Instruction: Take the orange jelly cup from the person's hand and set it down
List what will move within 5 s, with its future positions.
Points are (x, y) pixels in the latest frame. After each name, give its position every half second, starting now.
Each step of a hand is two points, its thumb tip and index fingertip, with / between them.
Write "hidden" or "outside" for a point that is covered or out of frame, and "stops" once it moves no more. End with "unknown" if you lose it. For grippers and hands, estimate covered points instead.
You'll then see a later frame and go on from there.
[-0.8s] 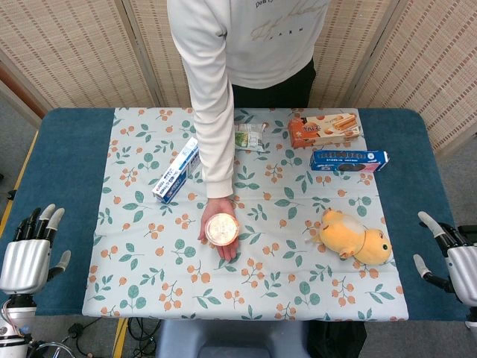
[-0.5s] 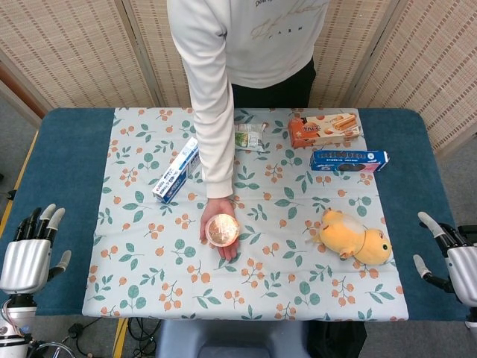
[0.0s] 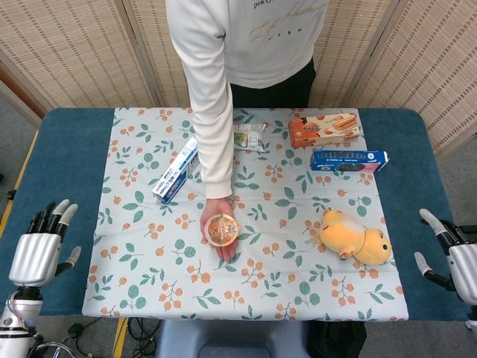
orange jelly cup: (221, 230) (220, 228) (220, 227) (221, 227) (219, 227) (221, 228) (208, 223) (184, 230) (165, 236) (160, 231) (155, 228)
left robot hand: (78, 248)/(76, 205) (135, 248)/(150, 210) (183, 248)/(210, 215) (207, 247)/(239, 219) (215, 245)/(247, 219) (214, 245)/(237, 223) (203, 241)/(221, 216) (178, 248)/(197, 223) (159, 254)/(178, 229) (157, 248)/(179, 214) (115, 231)/(123, 189)

